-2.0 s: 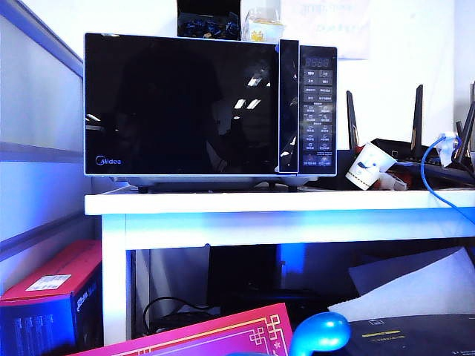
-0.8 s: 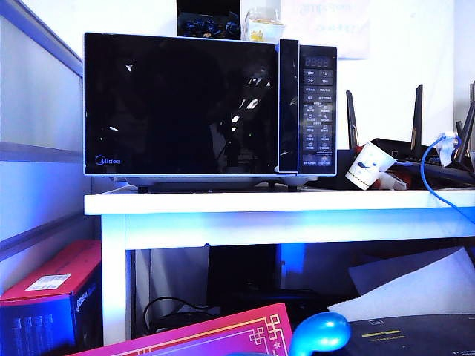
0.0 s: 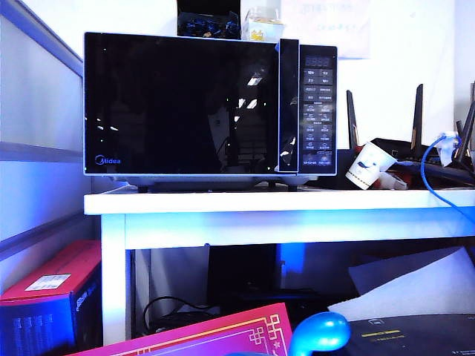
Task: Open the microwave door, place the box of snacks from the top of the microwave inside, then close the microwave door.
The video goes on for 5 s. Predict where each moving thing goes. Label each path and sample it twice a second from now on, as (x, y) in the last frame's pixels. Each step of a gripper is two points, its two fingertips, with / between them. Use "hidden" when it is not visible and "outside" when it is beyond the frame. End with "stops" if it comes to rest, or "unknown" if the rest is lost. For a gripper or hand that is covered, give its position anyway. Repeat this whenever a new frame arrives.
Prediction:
robot's right gripper: outside (302, 69)/(303, 70) (274, 87)/(309, 93) (268, 91)/(301, 96) (273, 95)/(289, 97) (275, 92)/(292, 94) (268, 52)/(309, 59) (331, 36)/(360, 36) (314, 61)/(338, 65) (297, 73)/(320, 78) (288, 67)/(308, 74)

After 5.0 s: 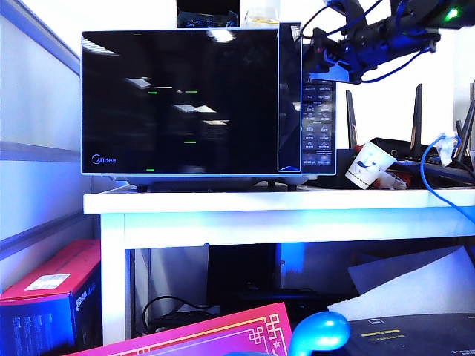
black microwave door: (191, 101) (192, 98) (192, 95) (188, 93) (184, 91) (168, 88) (143, 88) (76, 91) (59, 92) (60, 92) (49, 93)
clear snack box with white label: (263, 27) (263, 27) (263, 27) hidden hidden (254, 28) (253, 28) (257, 27) stops
robot's right gripper: (289, 68)/(309, 75) (294, 37)/(309, 51) (294, 12)/(303, 35) outside/(291, 18) outside outside outside outside outside outside outside

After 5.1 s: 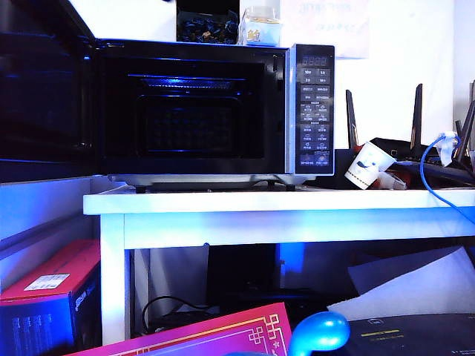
robot's right gripper: outside outside outside outside outside outside outside/(277, 1) (240, 7)/(278, 9) (240, 29)/(278, 30) (247, 37)/(270, 39) (252, 20)/(276, 22)

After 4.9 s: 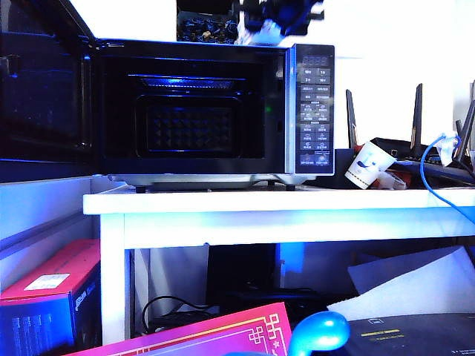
clear snack box with white label: (261, 24) (262, 10) (229, 1) (207, 4) (206, 24) (206, 55) (198, 85) (191, 110) (189, 127) (195, 132) (196, 134)
robot's right gripper: (250, 28)/(273, 30) outside outside outside (202, 11)/(219, 23) (196, 52)/(212, 62) (193, 93)/(209, 99) (178, 111)/(198, 112) (178, 128)/(200, 128) (187, 135)/(209, 134) (188, 128)/(210, 128)

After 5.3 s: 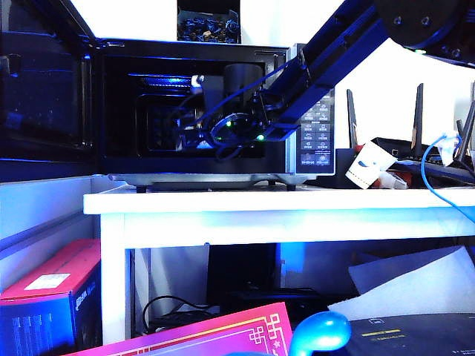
robot's right gripper: (186, 135)/(210, 135) (180, 132)/(215, 132) (181, 119)/(217, 119) (189, 106)/(203, 108) (190, 130)/(204, 131) (198, 150)/(212, 149) (194, 143)/(207, 142) (196, 141)/(210, 140) outside outside outside

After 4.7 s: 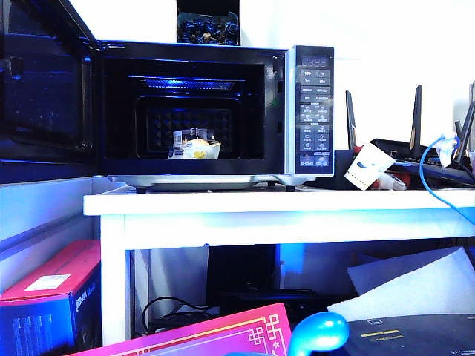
black microwave door: (46, 93) (46, 93) (46, 93) (47, 94) (90, 91) (167, 92) (186, 98) (188, 104) stops
robot's left gripper: outside outside outside outside outside (170, 23)/(170, 23) (247, 31)/(247, 31) (243, 50)/(243, 50) (232, 63)/(232, 63) outside outside

